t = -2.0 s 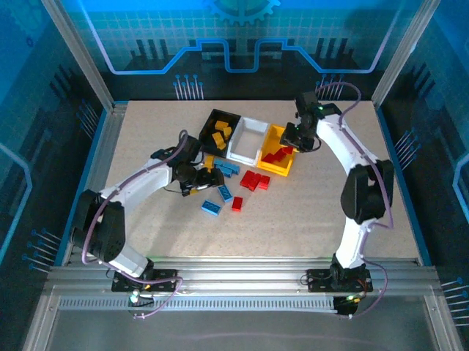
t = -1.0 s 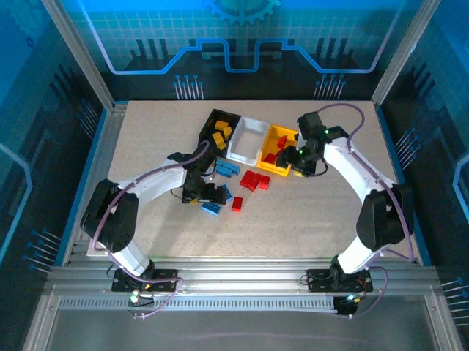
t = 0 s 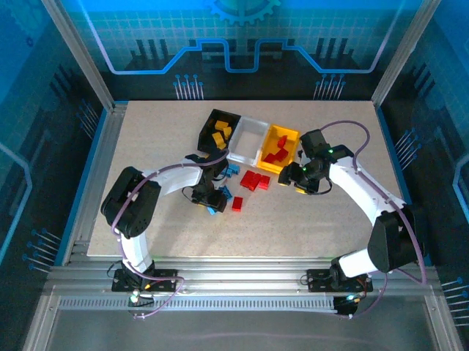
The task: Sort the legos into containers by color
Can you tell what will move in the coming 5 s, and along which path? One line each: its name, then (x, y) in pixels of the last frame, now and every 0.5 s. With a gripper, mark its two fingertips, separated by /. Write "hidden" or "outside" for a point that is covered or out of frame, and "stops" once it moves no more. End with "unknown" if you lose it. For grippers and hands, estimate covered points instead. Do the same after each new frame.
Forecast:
blue lego brick: (210, 208) (207, 210) (205, 210) (203, 209) (199, 211) (206, 212) (231, 156) (241, 138) (251, 136) (247, 148) (247, 148)
robot's left gripper: (205, 205)/(218, 210) (204, 205)/(216, 209) (204, 178)/(216, 176) (196, 200)/(212, 203) (199, 210)/(209, 213) (206, 209)/(211, 209) (232, 149)/(236, 146) (238, 138)/(242, 135) (245, 133)/(252, 128) (236, 147)/(250, 142) (209, 191)/(228, 187)
robot's right gripper: (282, 183)/(296, 189) (282, 183)/(296, 189) (286, 184)/(300, 190) (288, 194)/(302, 201) (289, 193)/(303, 200) (291, 196)/(305, 203) (290, 211)/(303, 217) (296, 219)/(309, 227) (299, 226)/(313, 234) (291, 218)/(306, 226) (281, 213)/(296, 220)

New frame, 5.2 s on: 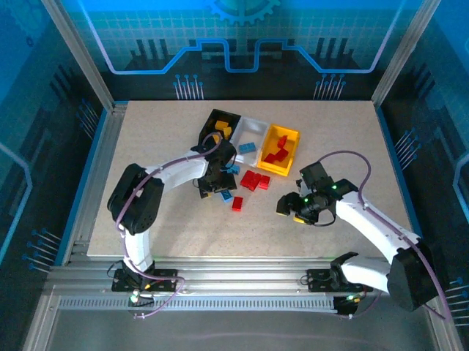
blue lego brick: (225, 193) (224, 195) (227, 181) (234, 157) (243, 139) (246, 135) stops
red lego brick: (237, 204) (237, 204) (237, 204) (237, 204) (237, 204) (237, 204) (237, 204) (237, 204) (237, 204) (238, 205) (248, 196)
robot's left gripper: (211, 195)/(229, 190) (215, 196)/(230, 192) (219, 195)/(226, 193) (229, 166)/(236, 163) (243, 133)/(249, 130) (240, 138)/(251, 131) (219, 158)/(233, 151) (188, 205)/(202, 198) (182, 208)/(197, 200) stops
robot's right gripper: (279, 212)/(294, 218) (279, 211)/(294, 217) (280, 214)/(294, 221) (279, 214)/(293, 221) (286, 217)/(300, 225) (291, 224)/(305, 233) (270, 217)/(286, 223) (234, 193)/(251, 195) (229, 195)/(246, 196) (231, 201)/(245, 202) (244, 204)/(252, 204)

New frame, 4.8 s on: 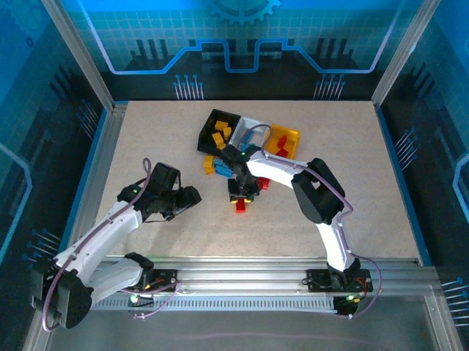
red lego brick: (240, 205) (259, 182) (270, 151) hidden hidden hidden hidden hidden (273, 146) stops
red lego brick: (254, 182) (254, 182) (254, 182) (254, 182) (255, 183) (259, 186) (263, 189) (272, 160) (276, 151) stops
robot's left gripper: (182, 209)/(197, 200) (192, 206)/(207, 196) (193, 202)/(210, 191) (198, 205)/(215, 193) (199, 203)/(217, 191) (197, 203)/(215, 190) (200, 201)/(218, 188) (214, 211)/(236, 200) (217, 204)/(241, 198) (234, 181)/(255, 180) (237, 177)/(253, 179)
robot's right gripper: (236, 201)/(244, 201) (255, 177)/(262, 179) (266, 138)/(278, 144) (258, 181)/(272, 184) (249, 183)/(261, 185) (249, 183)/(256, 184) (259, 196)/(265, 197) (270, 156)/(276, 158) (272, 142)/(283, 147) (290, 194)/(303, 199) (298, 211)/(311, 217)

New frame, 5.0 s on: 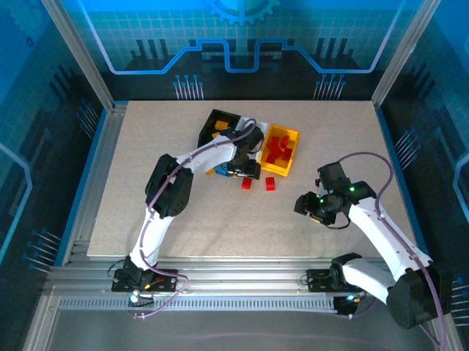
red lego brick: (247, 181) (246, 181) (259, 173) (273, 164) (277, 149) (280, 157) (280, 157) (280, 157) hidden hidden hidden
robot's left gripper: (237, 177)/(253, 179) (238, 182)/(250, 185) (240, 189)/(248, 191) (268, 167)/(277, 167) (270, 149)/(279, 148) (268, 150)/(281, 147) (251, 162)/(268, 160) (204, 202)/(222, 196) (201, 208)/(220, 200) (196, 208)/(216, 201) (194, 210)/(214, 202)
robot's right gripper: (297, 211)/(311, 217) (297, 212)/(310, 219) (297, 217)/(310, 224) (295, 218)/(308, 225) (297, 219)/(309, 227) (297, 226)/(310, 234) (291, 224)/(305, 232) (274, 187)/(289, 191) (266, 175)/(280, 177) (262, 183)/(275, 183) (264, 185)/(277, 185)

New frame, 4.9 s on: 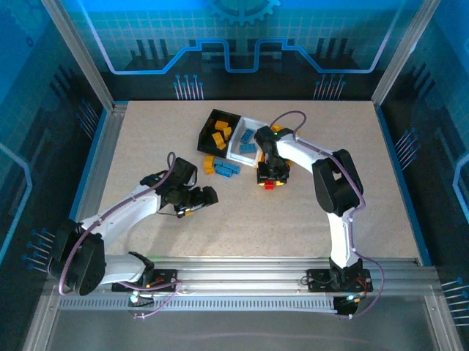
red lego brick: (269, 184) (271, 185) (270, 179) (273, 158) (276, 145) stops
robot's left gripper: (194, 210)/(214, 202) (194, 210)/(214, 202) (199, 211)/(218, 200) (198, 211)/(218, 200) (197, 208)/(218, 196) (195, 175)/(217, 164) (198, 165)/(215, 161) (194, 166)/(210, 162) (198, 166)/(213, 163) (194, 174)/(205, 171) (186, 187)/(199, 183)
robot's right gripper: (263, 184)/(276, 184) (266, 185)/(275, 185) (269, 190)/(276, 190) (268, 145)/(277, 146) (276, 164)/(289, 167) (272, 195)/(286, 198) (274, 193)/(288, 196) (275, 195)/(290, 199) (274, 199)/(288, 202) (270, 200)/(285, 202) (270, 201)/(285, 204)

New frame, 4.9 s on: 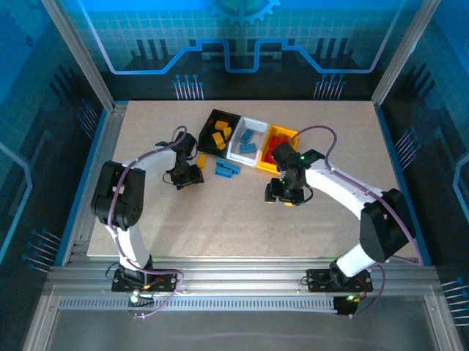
yellow lego brick: hidden (196, 173) (195, 174) (194, 176) (192, 183) (189, 189) (192, 190) (228, 161) (232, 147) (225, 139) (219, 130)
robot's left gripper: (188, 186)/(199, 183) (189, 176)/(204, 173) (191, 172)/(204, 171) (191, 174)/(199, 173) (185, 192)/(198, 190) (185, 192)/(196, 190) (188, 192)/(197, 191) (225, 163)/(233, 158) (250, 139)/(257, 134) (223, 119)/(229, 113) (219, 125)/(228, 117)
robot's right gripper: (270, 201)/(285, 203) (270, 201)/(285, 204) (270, 199)/(284, 201) (268, 201)/(283, 203) (268, 204)/(283, 205) (268, 203)/(282, 205) (268, 202)/(283, 204) (295, 200)/(309, 205) (303, 209)/(317, 216) stops

